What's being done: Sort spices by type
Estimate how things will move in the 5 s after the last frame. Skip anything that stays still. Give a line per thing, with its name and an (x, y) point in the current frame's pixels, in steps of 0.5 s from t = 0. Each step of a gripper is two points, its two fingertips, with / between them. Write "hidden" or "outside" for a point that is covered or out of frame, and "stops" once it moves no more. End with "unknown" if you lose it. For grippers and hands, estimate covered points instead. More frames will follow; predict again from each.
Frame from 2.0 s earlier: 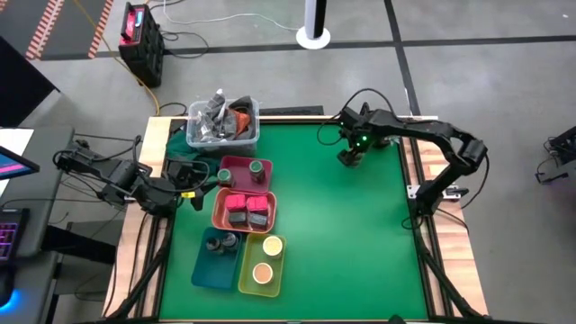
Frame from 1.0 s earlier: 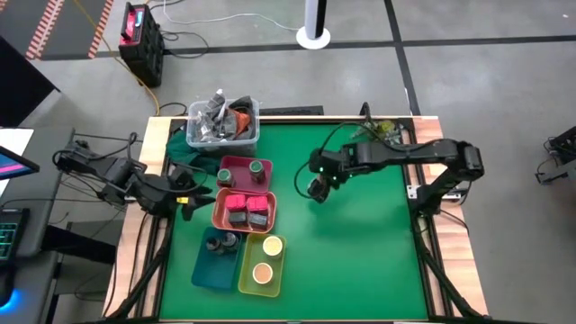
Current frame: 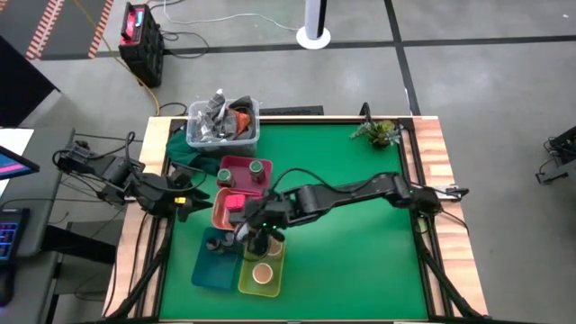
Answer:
spice jar with cream lid: (245, 230) (258, 242) (262, 241) (264, 242) (266, 243) (266, 244) (260, 243) (253, 242) stops
spice jar with yellow lid: (273, 247) (282, 251) (280, 254) (279, 256) (280, 258) (278, 260) (273, 259) (267, 255) stops
robot's left gripper: (210, 198)/(213, 205) (210, 197)/(212, 205) (208, 197)/(211, 205) (208, 197)/(211, 204) (206, 198)/(209, 205) (204, 197)/(207, 204) (204, 197)/(206, 204) (205, 197)/(208, 204) (214, 190)/(213, 200) (222, 194)/(221, 203) (210, 175)/(209, 180)
robot's right gripper: (245, 236)/(251, 217) (259, 249)/(263, 230) (264, 246)/(266, 227) (266, 249)/(265, 230) (265, 255)/(263, 231) (279, 233)/(283, 209) (296, 265)/(300, 243) (281, 250)/(288, 231) (281, 227)/(289, 208) (294, 207)/(305, 194) (316, 176)/(326, 168)

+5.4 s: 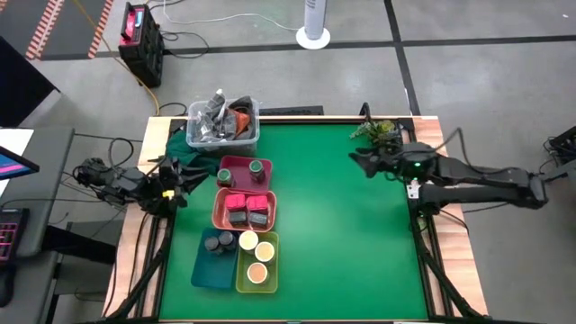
robot's right gripper: (347, 154)/(354, 149) (368, 154)/(374, 149) (368, 157)/(371, 154) (365, 159)/(367, 156) (364, 159)/(370, 152) stops

